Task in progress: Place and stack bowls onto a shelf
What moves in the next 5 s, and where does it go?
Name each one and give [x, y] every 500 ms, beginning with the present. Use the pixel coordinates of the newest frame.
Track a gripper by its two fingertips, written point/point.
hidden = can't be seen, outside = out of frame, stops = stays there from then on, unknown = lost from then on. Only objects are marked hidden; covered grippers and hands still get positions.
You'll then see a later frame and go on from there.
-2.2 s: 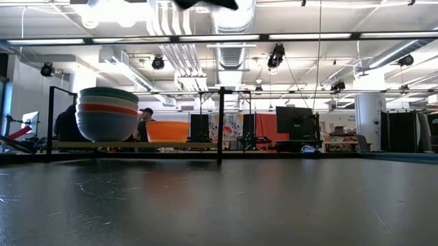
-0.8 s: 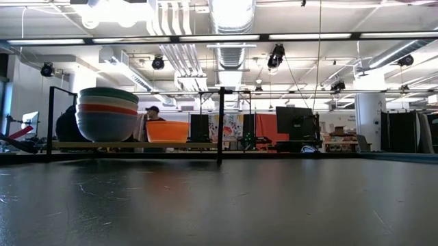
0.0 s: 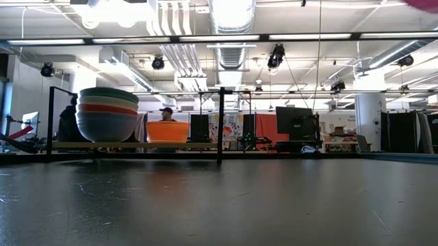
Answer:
pink plastic bowl: [437, 0] hidden hidden hidden [344, 0] [302, 29] [234, 68] [191, 87] [170, 94] [167, 115] [167, 120]
left gripper: outside outside outside outside outside outside [239, 63]/[235, 61] [197, 87]/[195, 85] [181, 96]/[180, 94] [180, 115]/[179, 113] [164, 105]/[164, 102]
right gripper: outside outside outside outside outside outside [344, 15]/[368, 4] [341, 38]/[365, 21] [349, 54]/[373, 39] stops

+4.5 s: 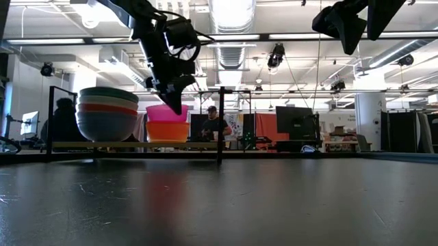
pink plastic bowl: [167, 115] [167, 120] [167, 125] [167, 128] stops
lime green plastic bowl: hidden hidden hidden hidden hidden hidden hidden hidden [51, 127] [148, 82] [172, 91]
left gripper: [180, 115]/[179, 113] [164, 105]/[164, 102] [148, 94]/[150, 90] [135, 86]/[138, 81] outside outside outside outside [30, 125]/[30, 116] [157, 81]/[157, 78] [179, 94]/[178, 92]
right gripper: [350, 55]/[373, 40] [349, 55]/[373, 40] [349, 55]/[373, 40] [349, 55]/[373, 40] [347, 54]/[371, 39] [345, 53]/[369, 39] [345, 53]/[368, 39] [345, 53]/[368, 39] [345, 54]/[369, 39] [345, 56]/[370, 41] [342, 60]/[366, 47]

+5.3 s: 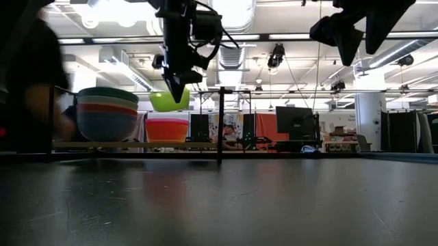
pink plastic bowl: [167, 128] [167, 128] [177, 128] [182, 128] [179, 128] stops
lime green plastic bowl: [169, 100] [166, 118] [177, 120] [181, 120] [178, 113] [174, 114] [175, 123] stops
orange plastic bowl: [168, 132] [168, 132] [177, 132] [182, 132] [179, 132] stops
left gripper: [177, 103]/[177, 101] [173, 118]/[172, 116] [187, 121]/[185, 119] [190, 120]/[189, 118] [187, 113]/[186, 111] [183, 113]/[182, 111] [181, 105]/[179, 102] [171, 59]/[172, 55] [134, 21]/[137, 14] [130, 50]/[133, 44] [125, 79]/[130, 73]
right gripper: [347, 66]/[371, 54] [366, 86]/[391, 78] [370, 85]/[395, 77] [370, 85]/[395, 75] [372, 86]/[396, 76] [374, 87]/[398, 78] [375, 85]/[398, 77] [350, 64]/[373, 51] [331, 68]/[346, 56] [325, 80]/[335, 71] [319, 91]/[324, 86]

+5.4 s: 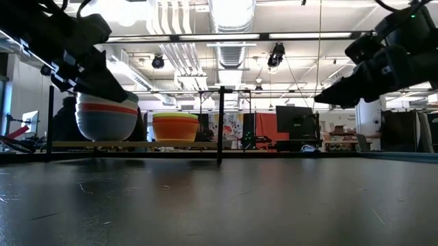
left gripper: [122, 103]/[127, 96] [126, 98]/[132, 93] [131, 94]/[137, 89] [125, 76]/[128, 77] [118, 55]/[116, 62] [111, 57]/[109, 66] [104, 65]/[104, 75] [102, 70]/[102, 79] stops

